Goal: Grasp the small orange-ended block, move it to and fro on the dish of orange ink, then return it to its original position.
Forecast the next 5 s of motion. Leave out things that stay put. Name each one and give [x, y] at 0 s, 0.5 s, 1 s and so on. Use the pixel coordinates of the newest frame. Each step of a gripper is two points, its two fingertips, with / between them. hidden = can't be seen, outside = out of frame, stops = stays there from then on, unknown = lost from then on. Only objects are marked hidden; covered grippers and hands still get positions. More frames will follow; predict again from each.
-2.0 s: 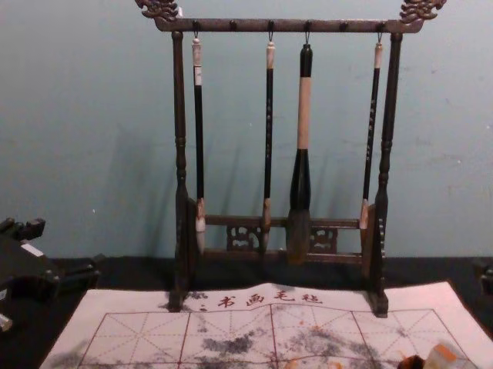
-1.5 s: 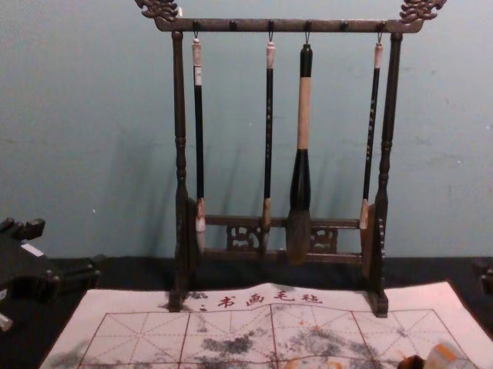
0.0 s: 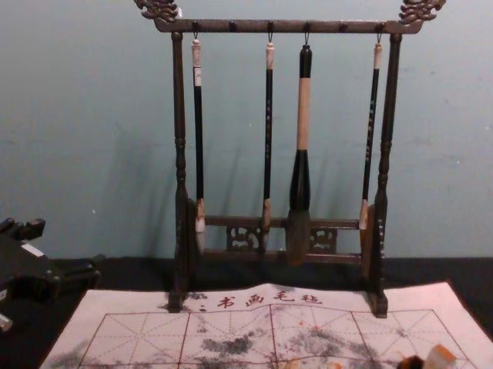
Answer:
right gripper: outside [465, 321]/[491, 278] [439, 356]/[488, 315] [465, 344]/[491, 304] [458, 352]/[487, 317] [423, 367]/[465, 349] [421, 367]/[461, 351] [420, 367]/[453, 355] [438, 367]/[454, 358] [438, 367]/[454, 356] [442, 356]/[458, 346]

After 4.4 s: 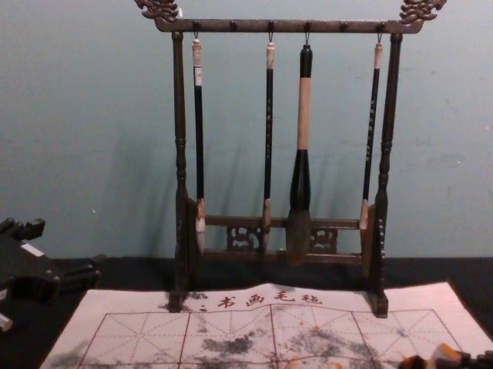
small orange-ended block: [441, 361] [440, 356] [441, 334] [431, 293] [381, 300] [334, 338] [313, 355] [300, 360] [288, 361] [290, 357] [306, 357]
right gripper: [438, 367]/[454, 358] [441, 359]/[458, 348] [447, 329]/[462, 320] [439, 285]/[455, 277] [387, 293]/[403, 283] [337, 332]/[353, 319] [312, 357]/[328, 341] [296, 367]/[313, 354] [284, 367]/[300, 356] [288, 361]/[304, 347] [304, 361]/[320, 346]

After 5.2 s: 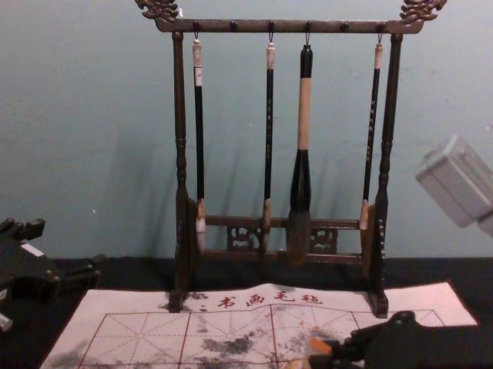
small orange-ended block: [314, 358] [307, 358] [299, 357] [296, 358] [298, 361] [300, 364] [287, 366] [289, 357] [310, 360] [306, 365] [301, 361]
right gripper: [312, 364]/[328, 349] [305, 362]/[321, 347] [297, 360]/[313, 345] [294, 361]/[310, 348] [295, 365]/[311, 356] [297, 367]/[313, 364] [281, 367]/[297, 367] [286, 363]/[302, 347] [306, 367]/[323, 352] [301, 367]/[317, 365] [298, 365]/[314, 355]

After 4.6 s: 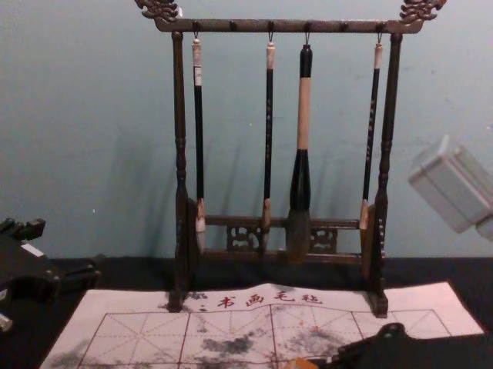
small orange-ended block: [303, 366] [300, 360] [304, 360] [313, 363] [325, 350] [339, 334] [361, 319] [423, 314] [447, 325] [446, 338] [441, 348]
right gripper: [299, 367]/[315, 367] [298, 364]/[314, 352] [302, 364]/[318, 351] [310, 367]/[326, 358] [324, 352]/[340, 342] [339, 330]/[356, 319] [365, 312]/[382, 300] [427, 306]/[444, 296] [452, 317]/[470, 307] [451, 330]/[469, 319] [444, 343]/[461, 330]

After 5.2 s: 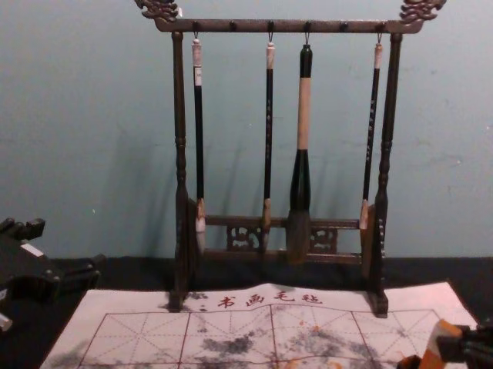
right gripper: [441, 348]/[458, 334] [435, 358]/[453, 344] [434, 365]/[451, 351] [432, 364]/[449, 351] [432, 364]/[450, 351] [432, 364]/[450, 350] [424, 367]/[451, 346] [416, 367]/[452, 340] [408, 367]/[453, 334] [408, 331]/[455, 290] [441, 288]/[478, 246]

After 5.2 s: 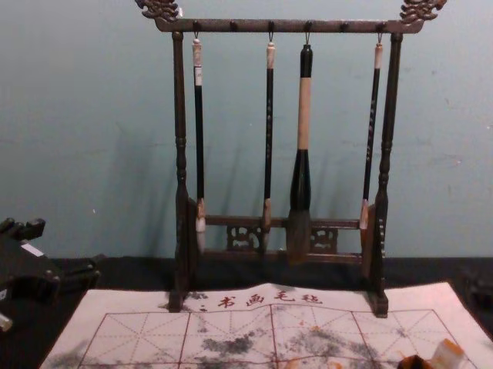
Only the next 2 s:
right gripper: [462, 277]/[491, 237] [481, 314]/[491, 273] [487, 327]/[491, 286] stops

